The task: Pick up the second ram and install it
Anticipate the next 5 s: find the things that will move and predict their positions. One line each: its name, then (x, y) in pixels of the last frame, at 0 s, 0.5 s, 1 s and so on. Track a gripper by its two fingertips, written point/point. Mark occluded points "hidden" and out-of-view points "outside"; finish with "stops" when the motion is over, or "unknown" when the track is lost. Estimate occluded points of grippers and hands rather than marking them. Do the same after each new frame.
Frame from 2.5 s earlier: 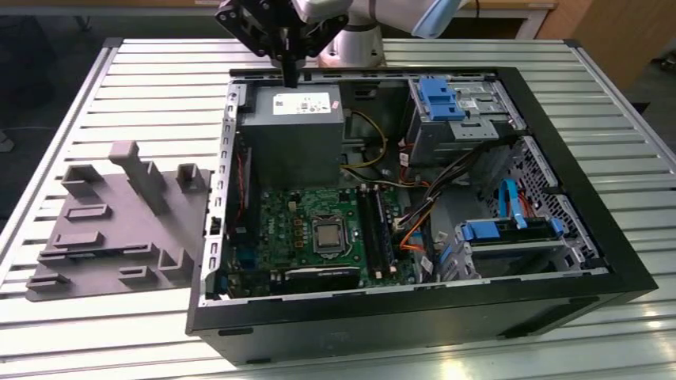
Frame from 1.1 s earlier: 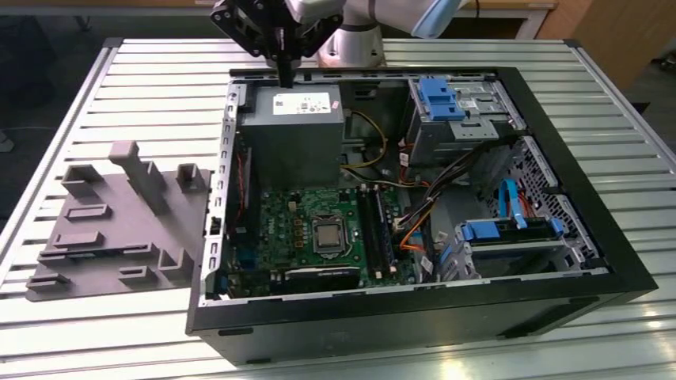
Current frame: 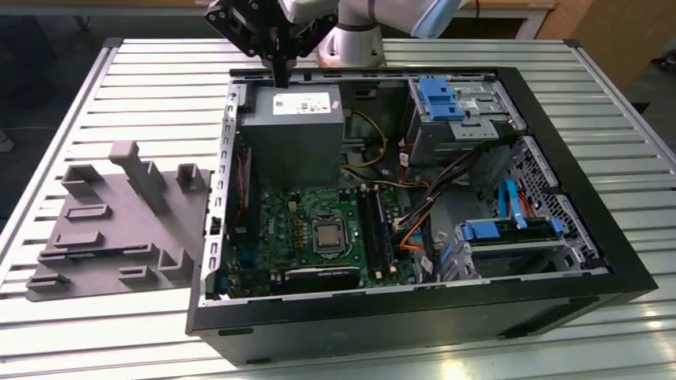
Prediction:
gripper: (283, 85)/(283, 85) (281, 85)/(281, 85) (279, 85)/(279, 85) (277, 85)/(277, 85) (275, 85)/(275, 85) (274, 85)/(273, 85) (271, 85)/(270, 85) (268, 85)/(268, 85) (266, 86)/(266, 86) (263, 86)/(262, 86) (259, 86)/(259, 86)

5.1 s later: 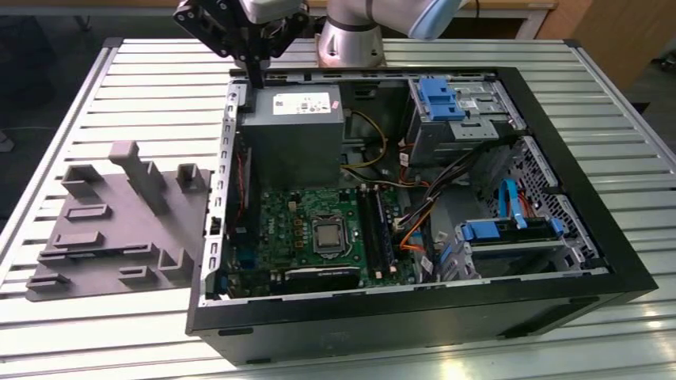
gripper: (259, 86)/(258, 86) (256, 86)/(255, 86) (254, 86)/(253, 86) (251, 86)/(251, 86) (249, 86)/(248, 86) (246, 86)/(245, 86) (242, 86)/(242, 86) (238, 86)/(238, 86) (235, 86)/(235, 86) (231, 86)/(231, 86) (227, 87)/(226, 87)

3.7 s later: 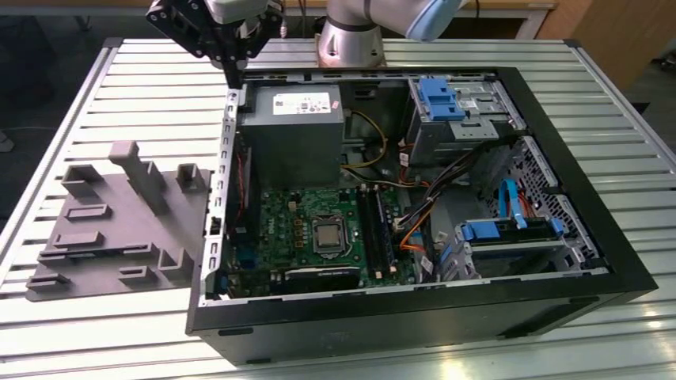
gripper: (237, 86)/(236, 86) (234, 86)/(233, 86) (229, 86)/(229, 86) (225, 87)/(225, 87) (222, 87)/(222, 87) (219, 87)/(219, 87) (216, 87)/(216, 87) (214, 87)/(213, 87) (212, 87)/(211, 87) stops

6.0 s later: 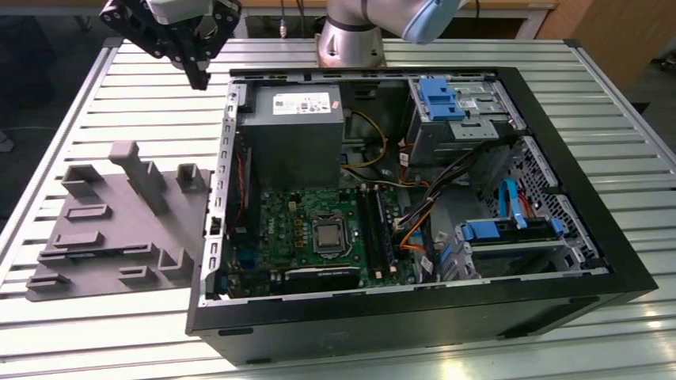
gripper: (201, 87)/(200, 87) (197, 87)/(197, 87) (194, 88)/(193, 88) (190, 88)/(190, 88) (187, 88)/(186, 88) (183, 89)/(182, 89) (179, 89)/(178, 89) (175, 89)/(175, 89) (172, 89)/(172, 89) (169, 89)/(168, 89) (165, 89)/(165, 89)

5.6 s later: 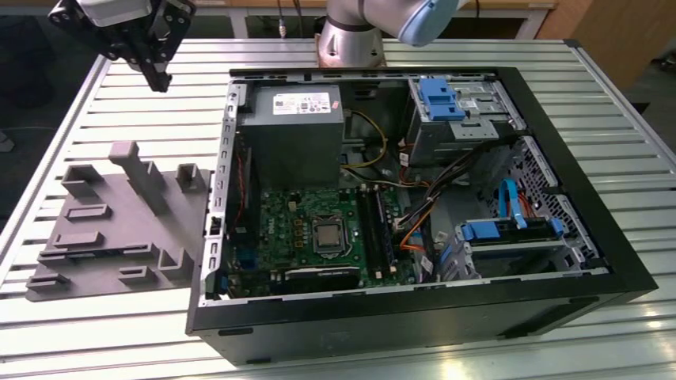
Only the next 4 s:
gripper: (161, 89)/(160, 89) (158, 90)/(157, 90) (154, 90)/(153, 90) (150, 90)/(150, 90) (146, 90)/(146, 90) (143, 90)/(142, 90) (138, 90)/(138, 90) (134, 90)/(134, 90) (129, 91)/(129, 91)

